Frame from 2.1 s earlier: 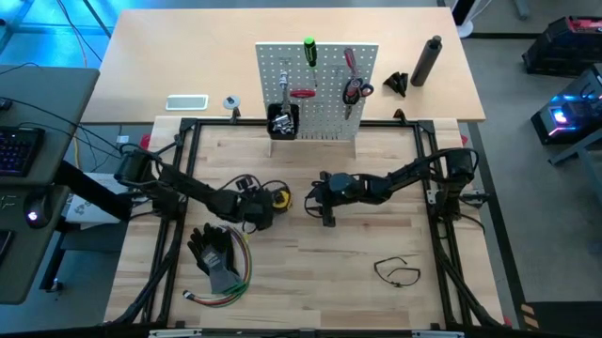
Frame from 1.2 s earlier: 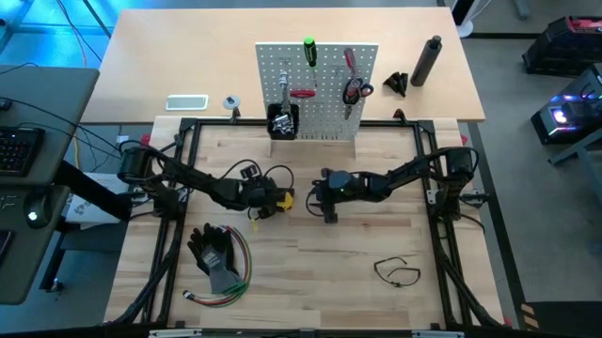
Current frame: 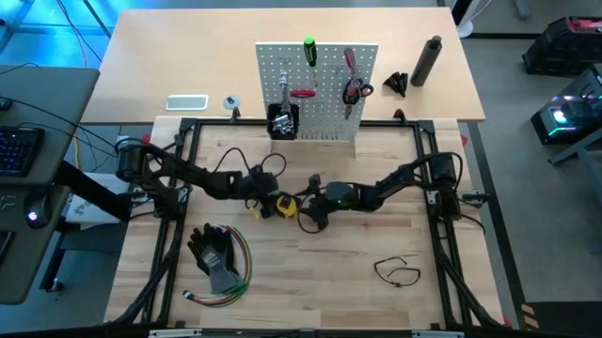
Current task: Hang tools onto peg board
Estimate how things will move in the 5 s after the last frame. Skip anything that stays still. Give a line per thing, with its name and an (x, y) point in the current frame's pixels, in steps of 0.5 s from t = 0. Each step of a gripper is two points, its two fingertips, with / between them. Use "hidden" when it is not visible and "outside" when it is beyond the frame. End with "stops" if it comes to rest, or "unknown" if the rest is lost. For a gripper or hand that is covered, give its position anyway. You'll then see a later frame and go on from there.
yellow and black tape measure: (287, 206) (283, 207) (283, 207) (291, 207) (293, 207) (295, 208) (293, 208) (291, 208) (291, 211) (292, 214) (295, 215)
robot's left gripper: (276, 192)/(278, 200) (278, 192)/(280, 200) (277, 193)/(279, 201) (274, 196)/(275, 204) (279, 200)/(280, 208) (282, 203)/(284, 211) (283, 205)/(285, 213) (284, 206)/(285, 215) (284, 213)/(285, 221) (281, 217)/(282, 225) (276, 205)/(278, 214)
robot's right gripper: (298, 209)/(295, 195) (294, 211)/(291, 197) (296, 209)/(294, 194) (306, 204)/(305, 189) (308, 218)/(304, 203) (305, 216)/(302, 203) (305, 214)/(303, 206) (304, 210)/(303, 206) (304, 211)/(304, 207) (298, 210)/(297, 206) (306, 209)/(305, 206)

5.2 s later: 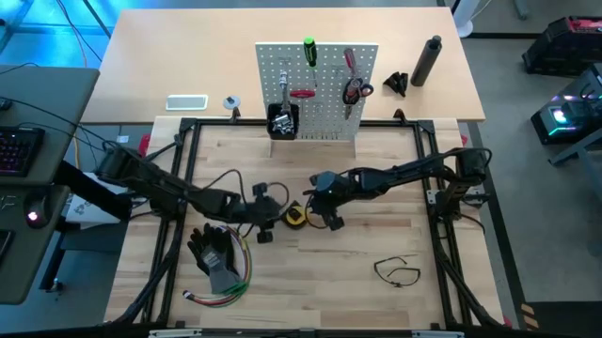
yellow and black tape measure: (295, 216) (296, 216) (297, 214) (297, 214) (297, 213) (297, 214) (296, 214) (299, 212) (301, 211) (300, 207) (298, 202)
robot's right gripper: (309, 211)/(307, 207) (314, 213)/(310, 201) (309, 215)/(307, 206) (310, 215)/(308, 206) (310, 217)/(308, 208) (307, 219)/(305, 210) (306, 216)/(304, 207) (305, 209)/(303, 200) (305, 198)/(304, 189) (303, 196)/(302, 188) (303, 192)/(302, 184)

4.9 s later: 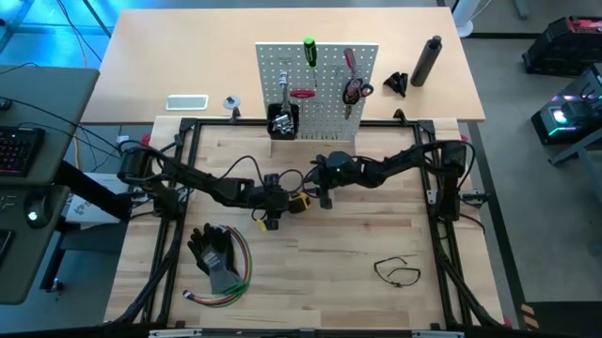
yellow and black tape measure: (298, 203) (299, 201) (299, 200) (299, 200) (299, 200) (299, 200) (300, 200) (301, 199) (300, 199) (299, 197) (295, 189)
robot's left gripper: (287, 199)/(287, 210) (289, 198)/(288, 209) (288, 199)/(288, 210) (285, 196)/(286, 207) (282, 193)/(283, 206) (284, 196)/(287, 209) (286, 195)/(290, 209) (290, 197)/(295, 213) (291, 194)/(297, 210) (292, 194)/(296, 207) (285, 184)/(289, 196)
robot's right gripper: (302, 192)/(301, 185) (305, 192)/(305, 184) (311, 193)/(311, 186) (313, 194)/(313, 186) (318, 199)/(317, 188) (318, 205)/(315, 194) (312, 203)/(309, 192) (310, 206)/(306, 190) (305, 207)/(301, 192) (305, 206)/(302, 194) (297, 198)/(295, 186)

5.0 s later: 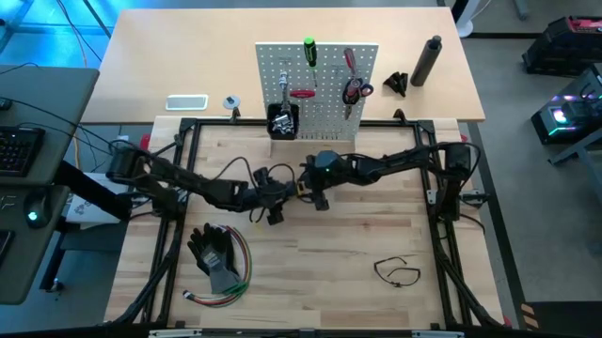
yellow and black tape measure: (295, 189) (287, 167) (283, 146) (283, 136) (284, 136) (285, 137) (285, 137) (286, 138) (285, 140) stops
robot's left gripper: (285, 184)/(289, 196) (275, 160)/(280, 173) (270, 137)/(275, 149) (272, 135)/(277, 146) (272, 134)/(276, 144) (272, 136)/(277, 146) (273, 137)/(279, 147) (275, 139)/(280, 149) (274, 140)/(279, 150) stops
robot's right gripper: (297, 198)/(295, 186) (289, 178)/(287, 164) (285, 155)/(285, 140) (287, 149)/(288, 134) (288, 147)/(289, 133) (288, 148)/(288, 134) (288, 149)/(288, 135) (290, 151)/(290, 137) stops

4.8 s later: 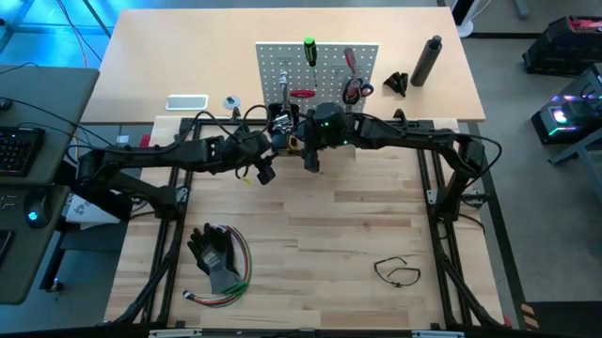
robot's left gripper: (271, 144)/(277, 154) (270, 143)/(276, 153) (270, 143)/(276, 153) (269, 145)/(275, 155) (268, 146)/(274, 157) (263, 145)/(269, 156) (258, 143)/(264, 153) (260, 145)/(265, 155) (260, 145)/(266, 155) (260, 145)/(266, 155) (267, 150)/(273, 160)

